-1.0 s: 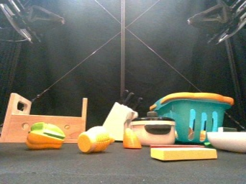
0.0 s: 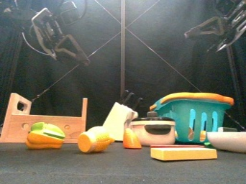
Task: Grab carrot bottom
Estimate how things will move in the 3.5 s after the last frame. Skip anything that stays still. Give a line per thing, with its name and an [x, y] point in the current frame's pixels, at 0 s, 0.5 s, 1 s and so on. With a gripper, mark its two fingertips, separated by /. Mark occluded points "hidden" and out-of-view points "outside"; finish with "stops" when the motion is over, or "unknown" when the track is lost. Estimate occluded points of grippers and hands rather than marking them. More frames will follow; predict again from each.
orange toy carrot bottom: [131, 139] [131, 139] [131, 139] [132, 140] [132, 140] [131, 131] [130, 109] [128, 87]
left gripper: [89, 62]/[87, 64] [105, 98]/[101, 99] [122, 124]/[116, 122] [126, 132]/[121, 129] [131, 139]/[126, 135] [133, 133]/[128, 130] [132, 108]/[126, 109] [131, 83]/[124, 88]
right gripper: [185, 35]/[186, 37] [185, 38]/[187, 41] [187, 46]/[188, 48] [187, 48]/[189, 50] [188, 50]/[189, 53] [187, 55]/[189, 57] [186, 63]/[188, 65] [185, 70]/[186, 72]

